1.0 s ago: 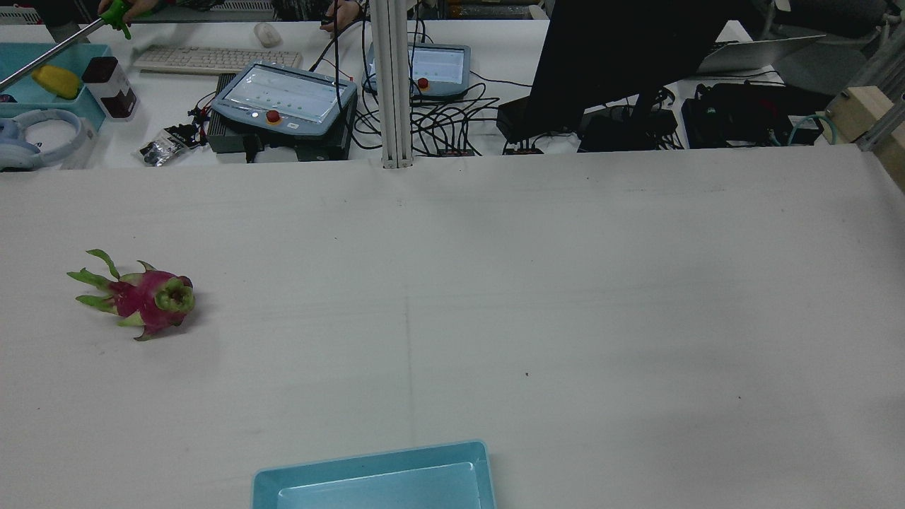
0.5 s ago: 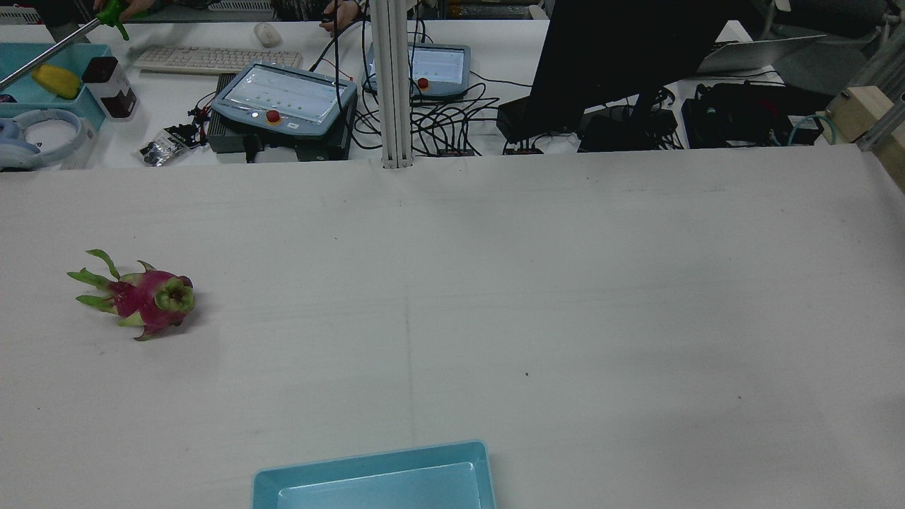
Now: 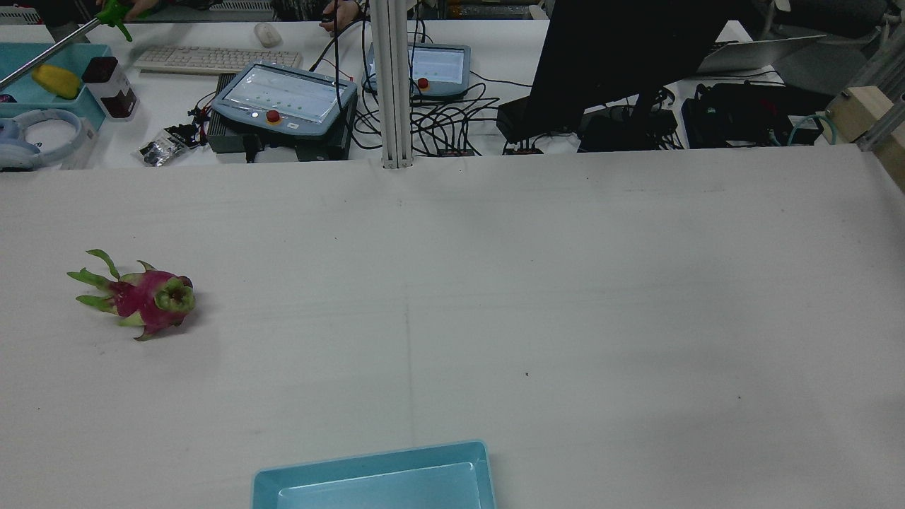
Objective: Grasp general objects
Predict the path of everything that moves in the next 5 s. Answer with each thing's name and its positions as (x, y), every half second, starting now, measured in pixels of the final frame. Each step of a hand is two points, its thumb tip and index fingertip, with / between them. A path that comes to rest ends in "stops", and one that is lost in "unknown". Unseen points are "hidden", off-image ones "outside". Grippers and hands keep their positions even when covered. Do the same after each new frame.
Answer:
five-fingered robot hand: outside outside outside outside (55, 288)/(126, 193) (105, 336)/(180, 255) (108, 341)/(179, 264) (123, 356)/(192, 280) (122, 358)/(189, 281) stops

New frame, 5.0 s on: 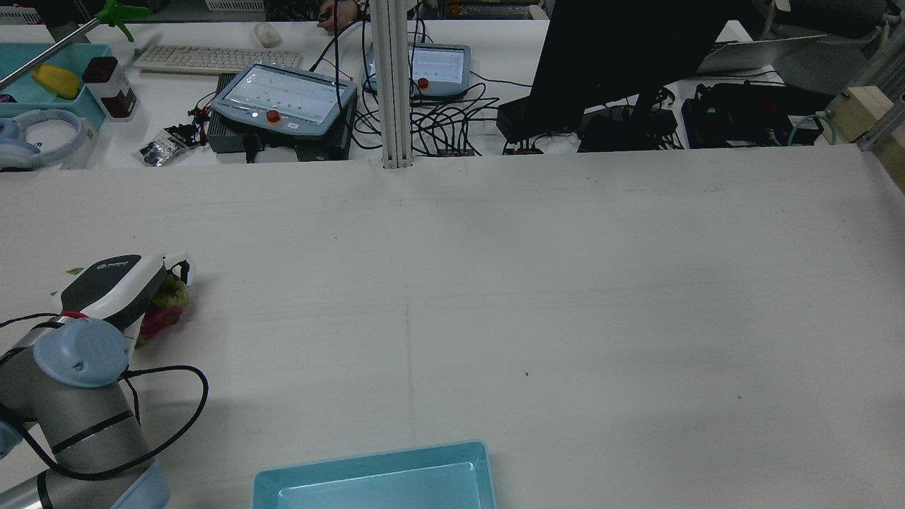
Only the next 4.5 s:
pink dragon fruit: (139, 304) (141, 310) (192, 269) (280, 230) (371, 310) (399, 435) (357, 499) hidden hidden hidden
five-fingered robot hand: (123, 363)/(184, 284) (127, 363)/(180, 287) (165, 314)/(233, 246) (225, 278)/(321, 208) (296, 353)/(411, 291) (319, 466)/(436, 421) (286, 506)/(395, 498) (287, 508)/(373, 499) (215, 441)/(309, 376) (113, 305)/(188, 208)

